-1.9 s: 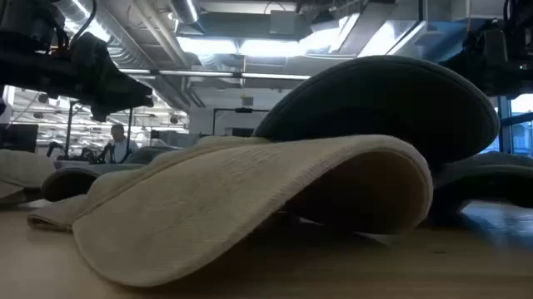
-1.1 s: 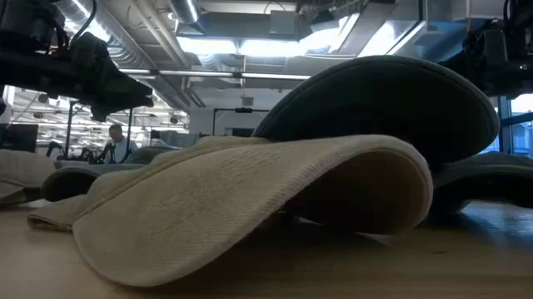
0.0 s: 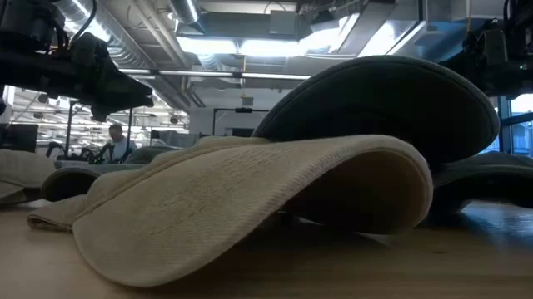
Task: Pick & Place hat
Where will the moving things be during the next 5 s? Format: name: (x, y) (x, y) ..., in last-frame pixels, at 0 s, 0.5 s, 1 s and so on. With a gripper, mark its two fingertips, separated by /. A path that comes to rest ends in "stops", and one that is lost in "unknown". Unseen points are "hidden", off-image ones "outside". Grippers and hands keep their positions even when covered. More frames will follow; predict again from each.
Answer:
robot's right gripper: (410, 80)/(406, 91) (410, 80)/(406, 91) (410, 80)/(406, 91) (410, 80)/(406, 91) (410, 80)/(406, 91) (410, 80)/(406, 91) (410, 79)/(406, 91) (411, 77)/(406, 91) (408, 83)/(405, 99) (402, 145)/(411, 158) (393, 167)/(409, 177)

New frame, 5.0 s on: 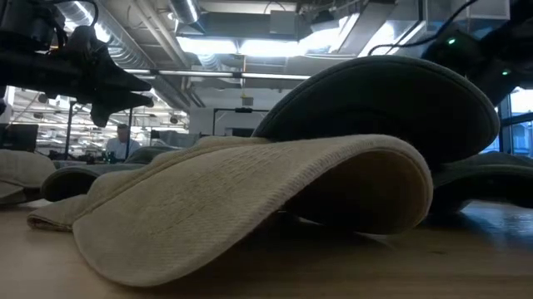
robot's right gripper: (393, 167)/(409, 177) (395, 193)/(414, 199) (399, 204)/(411, 205) (404, 194)/(409, 195) (375, 120)/(378, 121) (349, 53)/(352, 54) (356, 67)/(359, 66) (357, 100)/(360, 98) (356, 119)/(359, 116) (363, 107)/(369, 100) (352, 79)/(361, 77)

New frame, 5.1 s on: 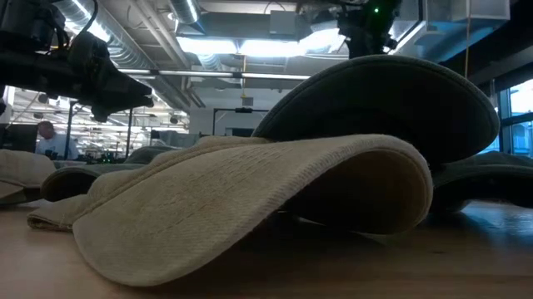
grey-green baseball cap: (125, 174) (125, 174) (125, 174) (125, 174) (124, 174) (109, 174) (103, 175) (104, 175) (108, 176) (110, 175) (140, 165)
tan baseball cap: (232, 201) (232, 201) (232, 201) (232, 201) (232, 201) (236, 206) (242, 210) stops
dark green baseball cap: (376, 121) (376, 121) (376, 121) (376, 121) (377, 121) (385, 118) (394, 115) stops
robot's left gripper: (152, 102)/(152, 94) (156, 70)/(151, 58) (210, 85)/(209, 78) (219, 159)/(218, 158) (195, 188)/(194, 190) (178, 192)/(175, 188) (182, 169)/(177, 165) (175, 195)/(169, 197) (185, 200)/(180, 202) (182, 201)/(179, 202) (198, 170)/(197, 170)
robot's right gripper: (347, 79)/(356, 80) (332, 75)/(336, 81) (331, 76)/(335, 81) (334, 80)/(338, 84) (333, 88)/(337, 90) (332, 98)/(337, 98) stops

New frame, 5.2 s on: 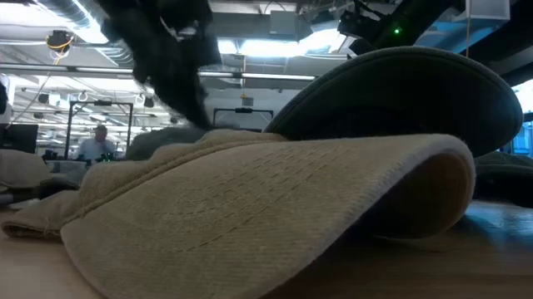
grey-green baseball cap: (150, 161) (233, 84) (251, 56) (258, 68) (260, 91) (263, 110) (268, 115) (272, 119) (269, 132) stops
robot's left gripper: (213, 131)/(212, 130) (232, 18)/(231, 18) (233, 17)/(232, 18) (232, 6)/(232, 8) (234, 33)/(234, 35) (254, 75)/(254, 76) (263, 71)/(263, 73) (265, 75)/(265, 77) (271, 94)/(270, 96) (272, 96)/(270, 99) (272, 94)/(270, 101)
robot's right gripper: (333, 100)/(338, 99) (333, 99)/(338, 98) (323, 89)/(329, 89) (321, 87)/(327, 88) (321, 86)/(327, 87) (320, 86)/(327, 87) (321, 88)/(328, 89) stops

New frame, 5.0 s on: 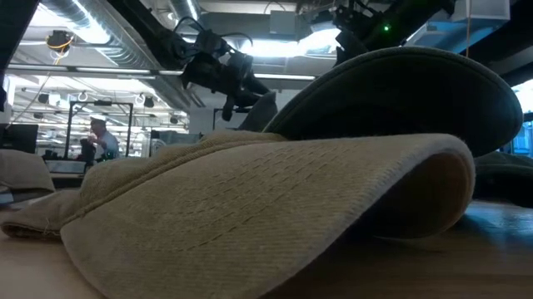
robot's left gripper: (272, 94)/(270, 101) (272, 92)/(269, 103) (265, 109)/(260, 120) (264, 114)/(258, 124) (254, 112)/(248, 122) (250, 111)/(244, 120) (229, 86)/(227, 92) (208, 94)/(204, 91) (113, 114)/(110, 111) outside outside

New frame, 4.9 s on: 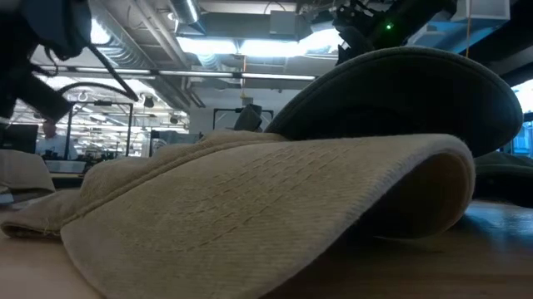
tan baseball cap: (13, 178) (16, 182) (16, 182) (95, 152) (175, 123) (255, 93) (283, 110) (291, 112) (291, 113) (291, 114) (302, 98)
robot's left gripper: outside outside outside outside (147, 100)/(147, 100) (234, 49)/(234, 49) (273, 70)/(273, 70) (272, 68)/(272, 68) (271, 69)/(271, 69) (270, 68)/(269, 70) (268, 54)/(267, 64)
robot's right gripper: (322, 91)/(328, 94) (322, 92)/(328, 94) (323, 92)/(328, 94) (323, 92)/(328, 93) (313, 79)/(316, 83) (296, 20)/(297, 41) (282, 42)/(287, 64) (275, 49)/(281, 71) (271, 53)/(274, 67) (272, 58)/(273, 61) (279, 45)/(280, 47)

